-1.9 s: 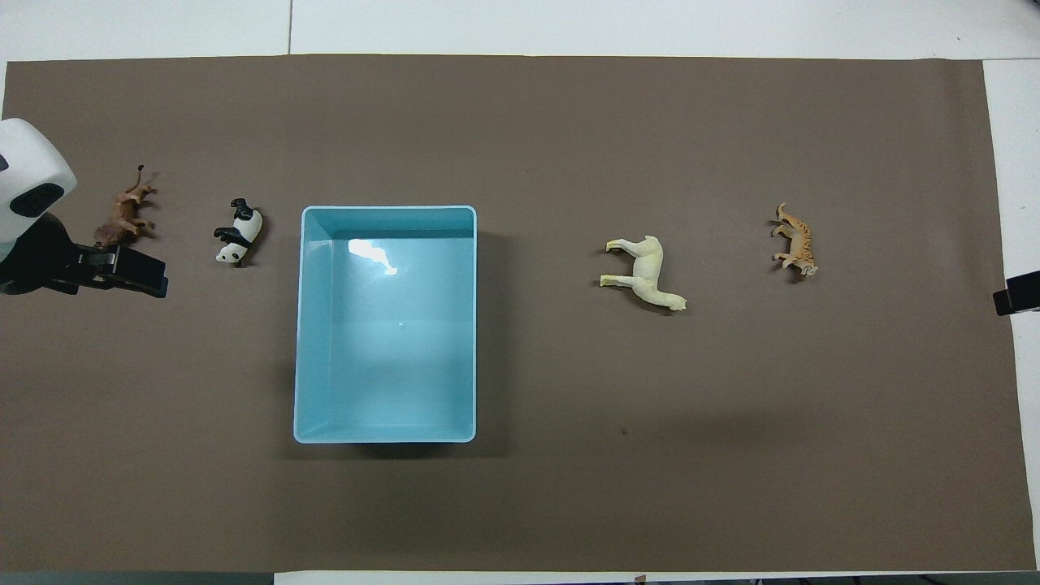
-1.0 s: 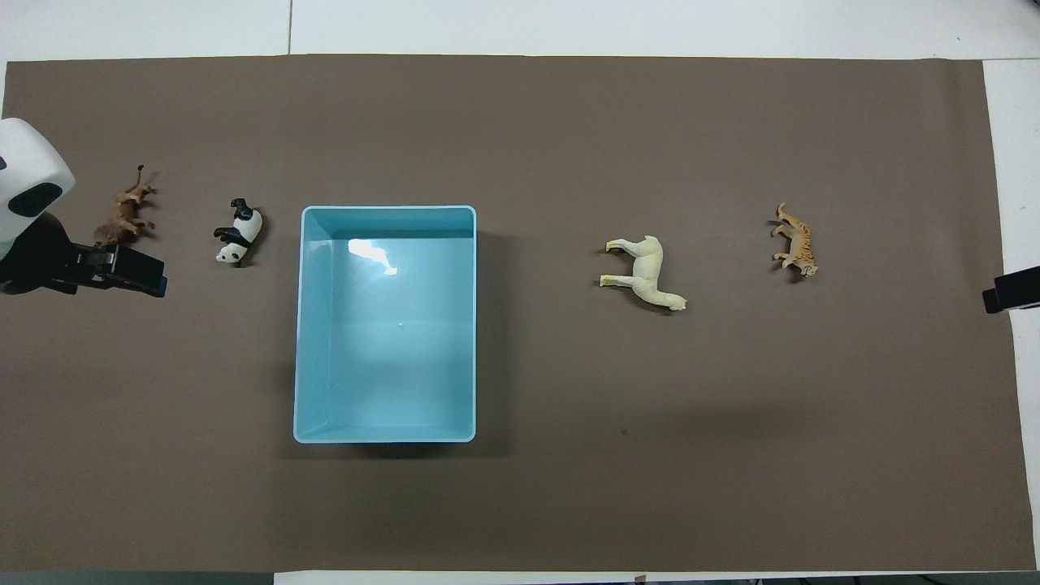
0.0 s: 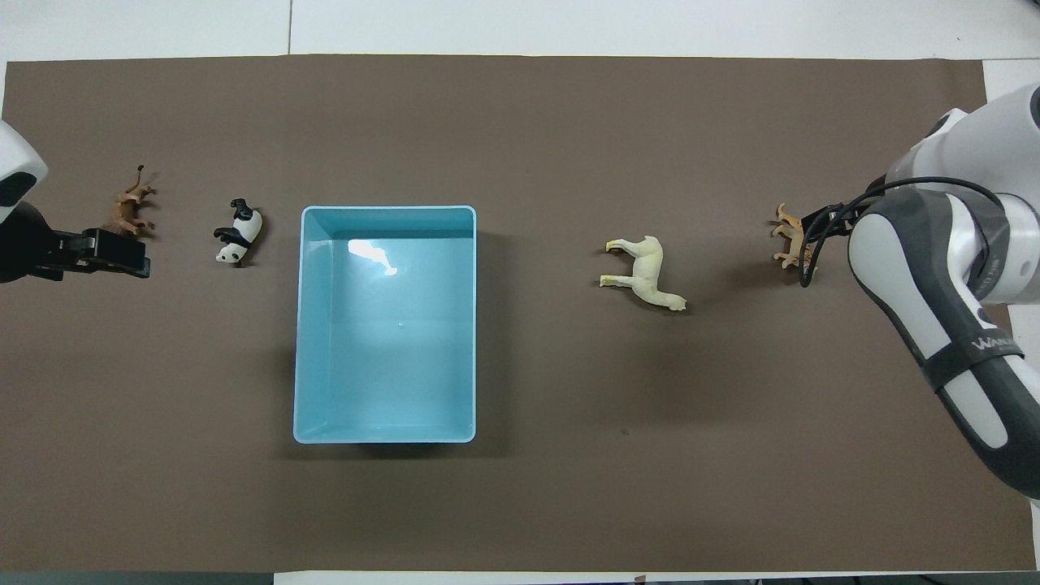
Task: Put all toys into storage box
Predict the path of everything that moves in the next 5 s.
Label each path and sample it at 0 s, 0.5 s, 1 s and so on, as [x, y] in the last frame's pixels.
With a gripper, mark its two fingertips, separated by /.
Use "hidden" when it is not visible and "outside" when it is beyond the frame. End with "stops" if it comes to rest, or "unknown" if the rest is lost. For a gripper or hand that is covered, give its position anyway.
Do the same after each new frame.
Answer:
black and white panda toy: [239, 232] [239, 232] [239, 232] [239, 232] [239, 232] [240, 231] [231, 226] [276, 251] [373, 307] [389, 328] [390, 330]
orange tiger toy: [796, 244] [796, 244] [796, 244] [796, 244] [796, 244] [797, 242] [798, 240] [819, 222] [860, 221] [824, 222] [740, 237]
robot's left gripper: [139, 268]/[57, 271] [194, 219]/[125, 221] [230, 221]/[169, 223] [255, 227]/[199, 228] [260, 235]/[206, 235] [253, 235]/[217, 235] [247, 233]/[212, 235] [282, 253]/[243, 263] [396, 306]/[360, 319] [397, 310]/[341, 332] [375, 282]/[312, 305]
robot's right gripper: [871, 228]/[809, 236] [844, 230]/[786, 237] [827, 238]/[771, 245] [822, 238]/[767, 244] [820, 240]/[764, 241] [809, 237]/[773, 236] [807, 236]/[774, 233] [825, 221]/[790, 218] [873, 209]/[830, 207] [868, 205]/[821, 205] [765, 220]/[716, 217]

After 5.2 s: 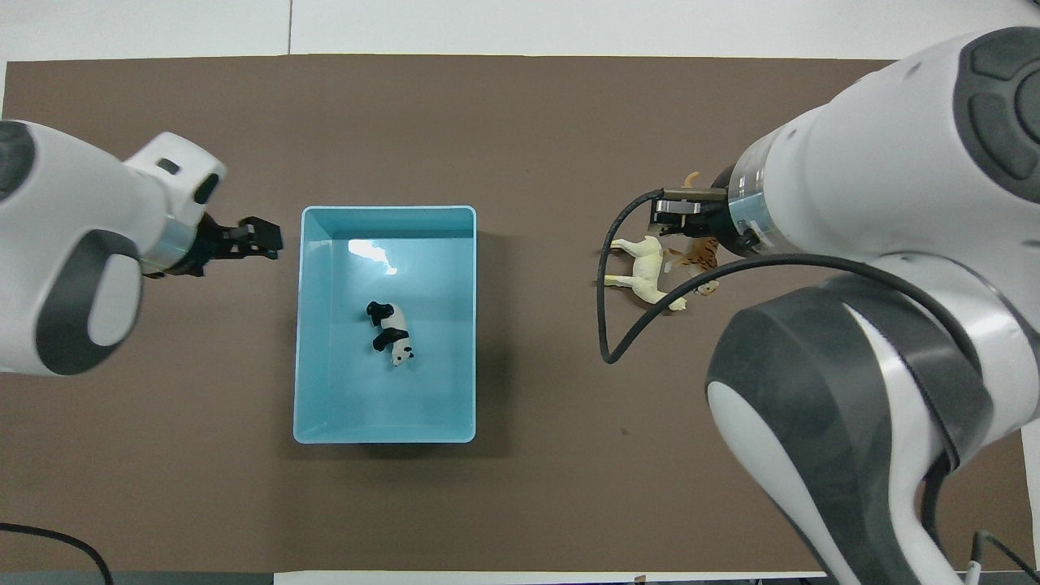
brown lion toy: hidden [127, 215] [127, 215] [127, 215] [127, 215] [128, 215] [139, 217] [184, 224] [286, 257] [433, 320] [440, 322]
orange tiger toy: [699, 244] [566, 242] [410, 242] [384, 256] [408, 270] stops
cream llama toy: [644, 273] [644, 273] [644, 273] [644, 273] [644, 273] hidden [644, 273] [644, 273] [644, 273] [648, 266] [633, 240]
robot's left gripper: [279, 251]/[212, 269] [166, 225]/[100, 235] [148, 230]/[87, 236] [140, 205]/[82, 213] [152, 201]/[95, 208] [155, 202]/[99, 210] [149, 207]/[125, 211] [171, 208]/[153, 214] [296, 241]/[278, 253] [402, 291]/[354, 324] [346, 268]/[288, 306]
robot's right gripper: [717, 231]/[666, 226] [576, 243]/[526, 238] [412, 238]/[365, 237] [400, 248]/[332, 247] [538, 208]/[465, 197] [660, 222]/[598, 212] [676, 259]/[618, 253] [682, 264]/[625, 262] [679, 269]/[623, 268] [660, 273]/[635, 272] [674, 230]/[644, 229]

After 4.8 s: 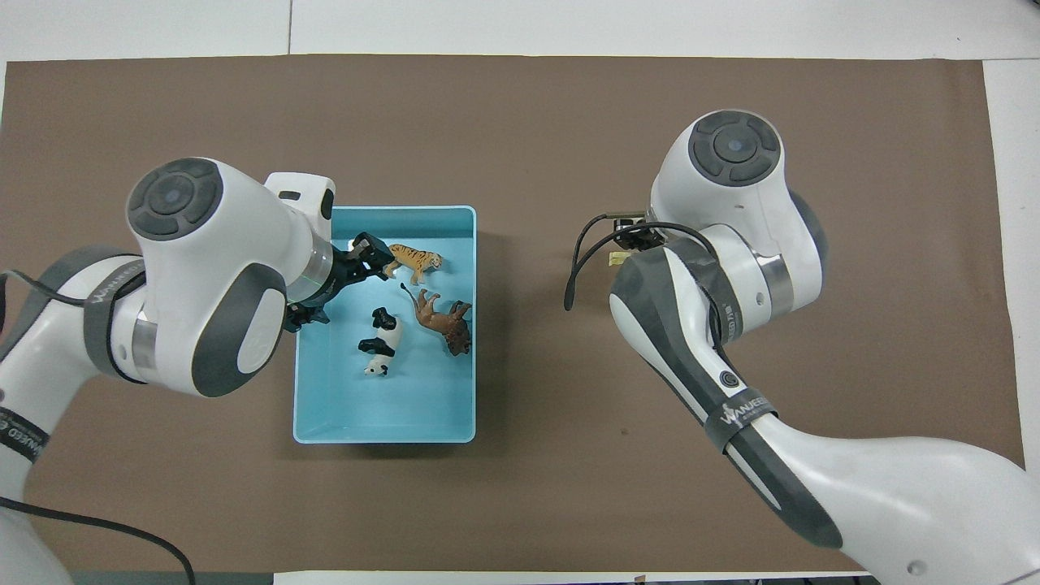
cream llama toy: [653, 252] [595, 220] [436, 236] [354, 244] [364, 263] stops
robot's left gripper: [382, 273]/[329, 313] [220, 273]/[143, 298] [182, 302]/[97, 308] [178, 292]/[94, 293] [177, 282]/[93, 283] [175, 277]/[91, 278] [174, 268]/[89, 270] stops
robot's right gripper: [669, 249]/[642, 249] [604, 217]/[571, 213] [389, 242]/[354, 239] [372, 257]/[323, 256] [435, 238]/[355, 223] [689, 136]/[608, 127] [885, 130]/[805, 135] [990, 192]/[900, 196] [1025, 262]/[935, 265] outside/[976, 269] outside/[990, 257]

